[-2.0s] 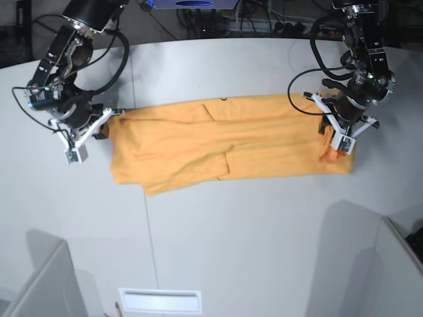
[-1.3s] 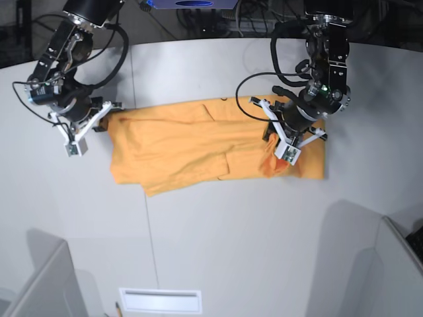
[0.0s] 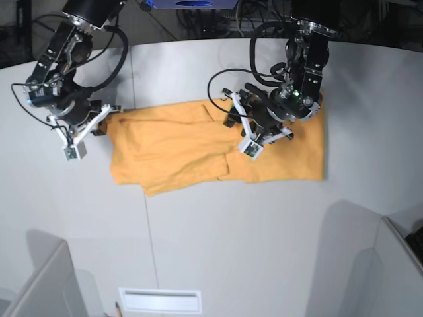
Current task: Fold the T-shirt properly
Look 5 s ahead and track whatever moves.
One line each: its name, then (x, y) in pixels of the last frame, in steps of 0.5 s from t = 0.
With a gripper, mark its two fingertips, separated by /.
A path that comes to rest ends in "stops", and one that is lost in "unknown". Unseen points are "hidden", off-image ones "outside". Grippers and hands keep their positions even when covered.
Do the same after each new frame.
orange T-shirt: (216, 142) (216, 142) (216, 142) (217, 142) (220, 145) (225, 149) (236, 153) (248, 149) (255, 149) (256, 147) (258, 146)
robot's left gripper: (236, 131)/(222, 122) (271, 134)/(267, 133) (364, 114)/(364, 114) (368, 116)/(368, 116) (325, 122)/(325, 122) (291, 124)/(291, 124) (303, 125)/(303, 125) (315, 118)/(315, 118) (313, 114)/(313, 114) (313, 104)/(313, 104) (354, 89)/(354, 89)
robot's right gripper: (102, 137)/(102, 137) (100, 149)/(100, 149) (111, 162)/(92, 156) (142, 157)/(128, 150) (141, 156)/(137, 154) (125, 178)/(124, 177) (195, 185)/(193, 185) (251, 182)/(248, 182) (276, 164)/(273, 165) (280, 159)/(278, 160) (290, 158)/(271, 160)

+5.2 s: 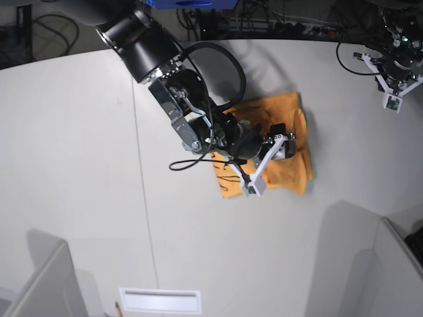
orange T-shirt: (259, 146) (260, 145) (261, 145) (261, 145) (261, 143) (261, 143) (261, 143) (256, 141) (237, 128) (212, 124) (192, 120)
robot's left gripper: (381, 88)/(380, 88) (405, 90)/(405, 90) (406, 90)/(405, 90) (405, 89)/(405, 89) (390, 101)/(390, 101) (363, 124)/(336, 128) (321, 134)/(294, 141) (281, 136)/(276, 136) (256, 135)/(253, 131) (237, 142)/(238, 136) (201, 141)/(201, 135)
robot's right gripper: (290, 158)/(271, 159) (329, 132)/(310, 141) (276, 167)/(276, 167) (289, 122)/(289, 122) (279, 145)/(279, 146) (210, 148)/(210, 148) (207, 143)/(207, 143) (161, 147)/(161, 147) (96, 120)/(96, 120) (85, 83)/(85, 83) (79, 79)/(79, 79)

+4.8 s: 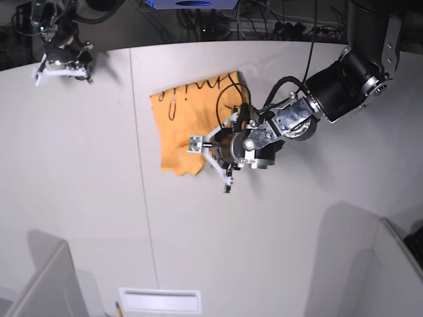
orange T-shirt: (200, 124) (180, 116) (180, 116) (181, 117) (181, 120) (184, 130) stops
robot's left gripper: (213, 142)/(214, 136) (192, 135)/(193, 130) (191, 138)/(193, 133) (190, 139)/(192, 134) (188, 148)/(191, 139) (176, 200)/(184, 160) (226, 182)/(226, 182) (225, 67)/(225, 67) (250, 2)/(250, 1) outside outside
robot's right gripper: (80, 80)/(79, 79) (77, 80)/(77, 80) (76, 84)/(76, 84) (76, 86)/(76, 86) (76, 90)/(76, 90) (76, 92)/(76, 92) (67, 97)/(67, 97) (60, 83)/(60, 83) (104, 16)/(104, 16) outside (159, 2)/(158, 2)

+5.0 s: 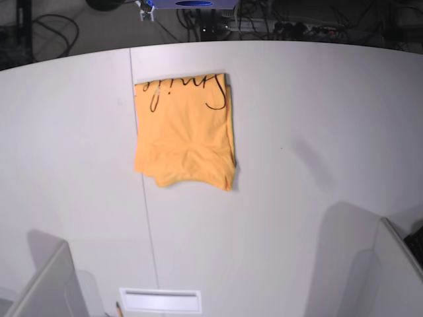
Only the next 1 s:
robot's right gripper: (159, 2)/(158, 2) (134, 9)/(134, 9) (140, 16)/(139, 16)

